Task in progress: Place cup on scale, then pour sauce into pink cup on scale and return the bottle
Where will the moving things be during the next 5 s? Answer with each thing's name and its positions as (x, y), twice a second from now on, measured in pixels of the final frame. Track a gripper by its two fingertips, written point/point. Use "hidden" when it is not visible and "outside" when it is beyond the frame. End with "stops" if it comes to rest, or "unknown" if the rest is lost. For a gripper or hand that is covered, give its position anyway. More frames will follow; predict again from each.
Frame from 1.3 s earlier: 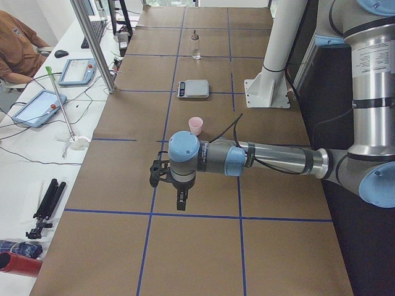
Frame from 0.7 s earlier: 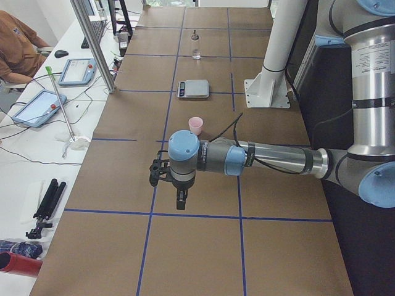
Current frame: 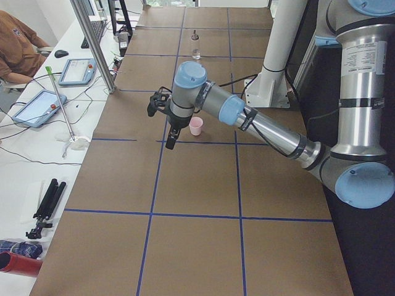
pink cup: (196, 126) (196, 126) (196, 126) (196, 126) (196, 126) (196, 126) (196, 126) (196, 126) (196, 126) (196, 124) (197, 116)
robot's left gripper: (170, 151)/(177, 132) (173, 124)/(181, 109) (182, 110)/(186, 95) (186, 114)/(189, 101) (193, 125)/(194, 113) (194, 131)/(195, 118) (196, 134)/(196, 121) (197, 135)/(197, 124) (197, 135)/(197, 128) (197, 134)/(197, 129) (199, 127)/(199, 127)

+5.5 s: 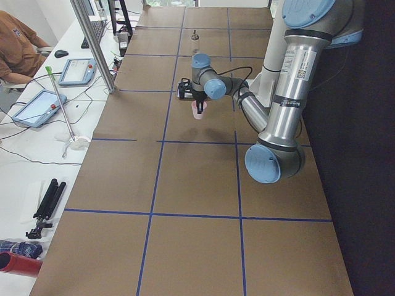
pink cup: (199, 110) (194, 90) (191, 77) (192, 78) (194, 78) stops
robot's left gripper: (200, 114)/(200, 114) (195, 90)/(195, 89) (192, 75)/(192, 75) (198, 78)/(198, 77) (198, 80)/(198, 80) (198, 82)/(198, 81) (198, 83)/(197, 81) (200, 81)/(196, 72) (197, 75)/(193, 65) (187, 78)/(186, 67) (173, 92)/(176, 81)
robot's right gripper: (197, 1)/outside (197, 0)/outside (196, 0)/outside outside outside outside outside outside outside (209, 5)/(209, 0) (211, 25)/(212, 20)

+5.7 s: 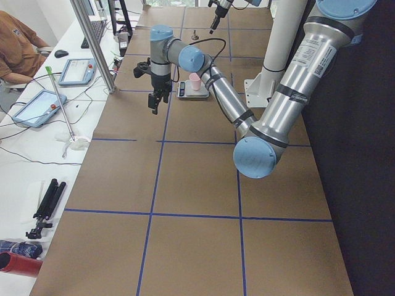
robot's left gripper: (151, 122)/(164, 112) (144, 152)/(160, 142) (142, 163)/(159, 154) (141, 163)/(159, 154) (141, 164)/(159, 154) (140, 160)/(158, 151) stops
robot's right gripper: (211, 36)/(212, 31) (208, 39)/(209, 34) (207, 45)/(207, 39) (205, 50)/(204, 44) (203, 52)/(203, 45) (201, 52)/(200, 45) (198, 51)/(198, 44) (196, 52)/(196, 45) (193, 52)/(193, 47) (191, 49)/(190, 44) (188, 46)/(187, 41)

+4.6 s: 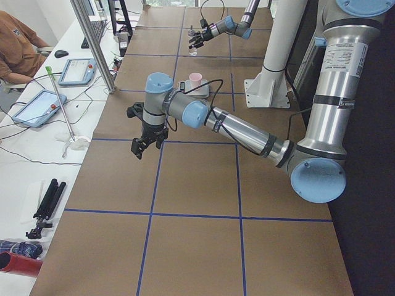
clear glass sauce bottle: (192, 43) (189, 42) (187, 41) (186, 41) (184, 41) (184, 43) (185, 46) (185, 49) (186, 50) stops
robot's left gripper: (140, 158)/(157, 149) (140, 159)/(158, 150) (140, 162)/(158, 153) (141, 166)/(158, 155) (149, 183)/(165, 170) (156, 206)/(169, 188) (158, 203)/(170, 185) (155, 200)/(167, 183) stops
robot's right gripper: (190, 48)/(190, 43) (188, 46)/(186, 41) (185, 47)/(182, 39) (182, 46)/(180, 36) (183, 47)/(181, 37) (182, 49)/(180, 39) (181, 53)/(179, 43) (182, 54)/(180, 44) (183, 55)/(181, 46) stops

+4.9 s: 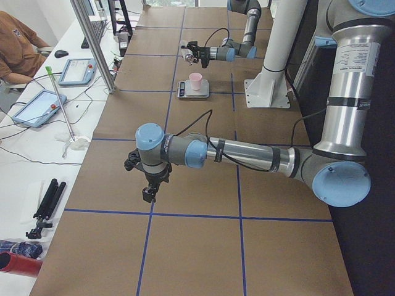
clear glass sauce bottle: (187, 53) (187, 53) (187, 53) (188, 53) (188, 53) (188, 53) (188, 53) (189, 50) (189, 47) (189, 43) (189, 41)
robot's left gripper: (154, 200)/(166, 182) (153, 200)/(166, 183) (152, 200)/(165, 182) (152, 200)/(164, 182) (151, 199)/(164, 182) (150, 198)/(163, 180) (150, 198)/(163, 180) (150, 197)/(162, 180) (148, 196)/(160, 178) (145, 185)/(158, 168) (145, 181)/(158, 164)
robot's right gripper: (184, 57)/(183, 48) (185, 55)/(184, 47) (184, 53)/(183, 46) (184, 52)/(183, 45) (184, 52)/(183, 45) (184, 54)/(184, 46) (185, 56)/(184, 48) (185, 58)/(184, 48) (186, 53)/(185, 43) (187, 50)/(186, 41) (188, 45)/(187, 39)

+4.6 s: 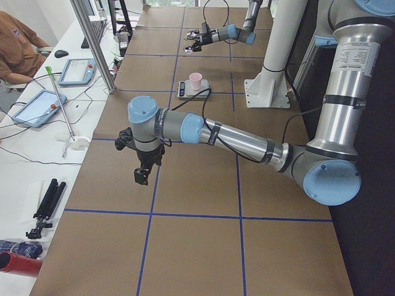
robot's left gripper: (146, 184)/(158, 166) (145, 181)/(158, 163) (141, 179)/(155, 163) stops

